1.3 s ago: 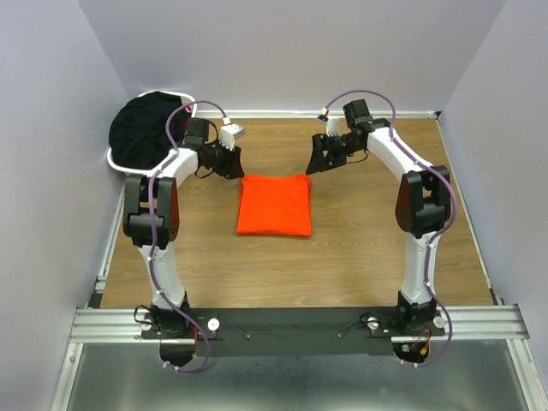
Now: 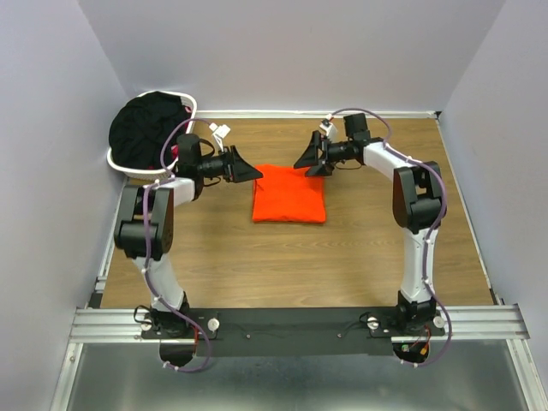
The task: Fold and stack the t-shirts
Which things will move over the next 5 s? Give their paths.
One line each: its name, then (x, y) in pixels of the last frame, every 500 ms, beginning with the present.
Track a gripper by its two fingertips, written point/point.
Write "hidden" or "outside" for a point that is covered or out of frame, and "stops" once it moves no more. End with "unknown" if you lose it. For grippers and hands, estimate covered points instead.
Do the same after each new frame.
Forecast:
folded orange t-shirt: (289, 194) (289, 194) (289, 194) (296, 192) (303, 188) (307, 187) (331, 177) (375, 160) (393, 153) (411, 147) (416, 144)
robot's left gripper: (257, 172)/(263, 174) (276, 208)/(282, 208) (270, 205)/(276, 211) (278, 221)/(283, 223) (257, 198)/(267, 205) (205, 130)/(231, 141) (196, 139)/(224, 148) (198, 145)/(224, 156) (203, 149)/(228, 161) (205, 151)/(229, 163) (204, 143)/(228, 155)
robot's right gripper: (294, 168)/(304, 175) (290, 199)/(299, 208) (301, 188)/(310, 194) (301, 215)/(308, 225) (322, 188)/(335, 195) (294, 180)/(317, 173) (303, 190)/(327, 185) (381, 160)/(404, 157) (398, 147)/(419, 138) (401, 145)/(422, 135) (403, 153)/(428, 150)

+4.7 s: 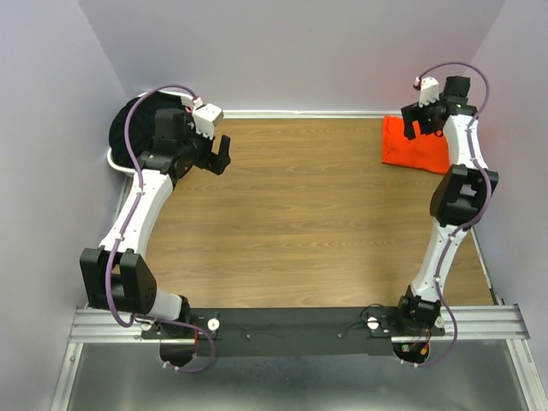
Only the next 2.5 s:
robot's left gripper: (205, 147)/(229, 159) (203, 139)/(227, 152) (203, 141)/(227, 154) (203, 142)/(227, 155) (204, 144)/(228, 157) (203, 130)/(227, 143)
robot's right gripper: (405, 135)/(428, 126) (401, 168)/(425, 168) (412, 183)/(436, 185) (418, 171)/(441, 171) (420, 167)/(443, 165) (432, 152)/(458, 148)

